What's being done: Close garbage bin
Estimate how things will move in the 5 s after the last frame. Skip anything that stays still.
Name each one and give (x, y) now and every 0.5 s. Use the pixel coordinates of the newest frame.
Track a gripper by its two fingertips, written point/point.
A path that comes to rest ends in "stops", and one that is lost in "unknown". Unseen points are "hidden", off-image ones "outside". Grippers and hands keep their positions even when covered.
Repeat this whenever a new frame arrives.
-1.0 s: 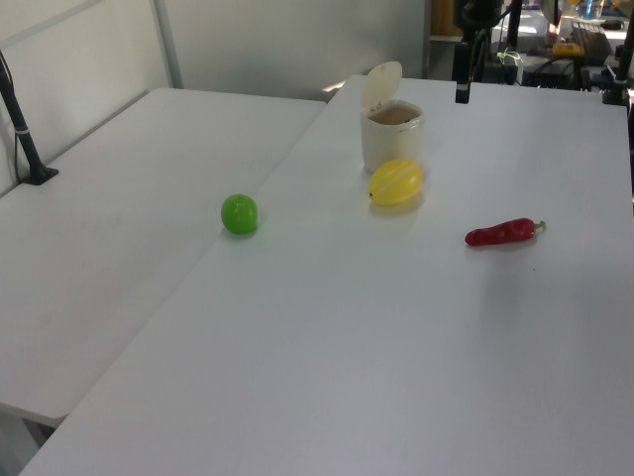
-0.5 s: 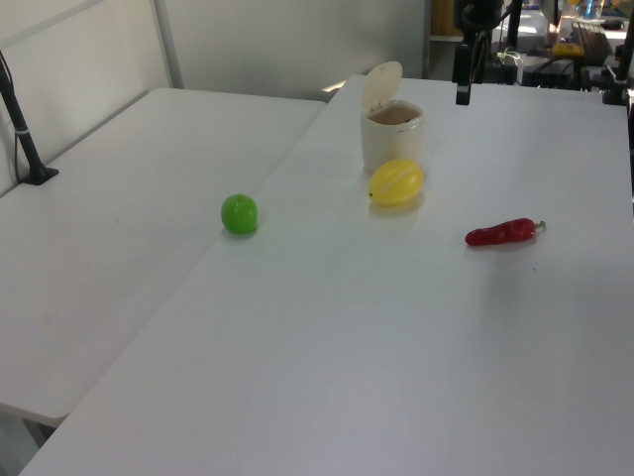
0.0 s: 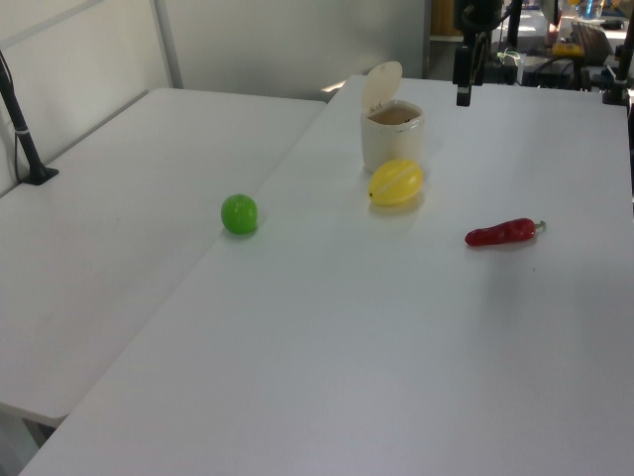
white garbage bin lid: (381, 87) (381, 87) (381, 87) (381, 87) (381, 87) (381, 87) (381, 87) (383, 90) (389, 99) (391, 106) (392, 111)
gripper: (475, 85)/(462, 104) (470, 97)/(466, 105) (469, 96)/(469, 97) (438, 78)/(438, 78) (417, 56)/(416, 56) (398, 46)/(397, 46) (390, 53)/(390, 53) (389, 69)/(389, 69) (397, 90)/(396, 90) (397, 99)/(397, 99) (400, 114)/(400, 114)

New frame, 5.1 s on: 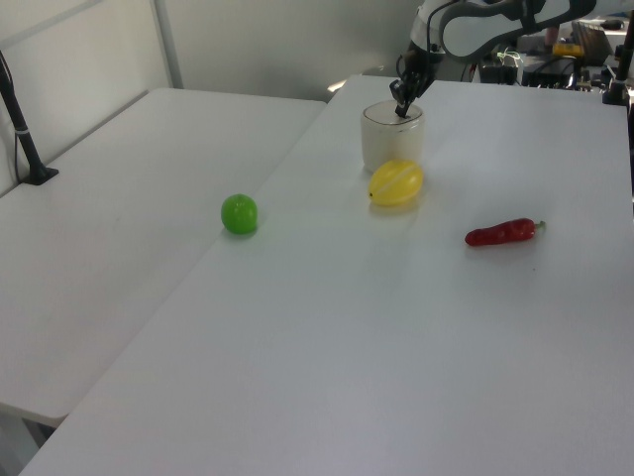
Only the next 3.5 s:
gripper: (400, 114)/(400, 114) (400, 116)/(400, 116) (400, 116)/(400, 116) (400, 115)/(400, 116) (403, 103)/(403, 104) (407, 102)/(407, 102) (441, 95)/(441, 95) (474, 80)/(470, 86)

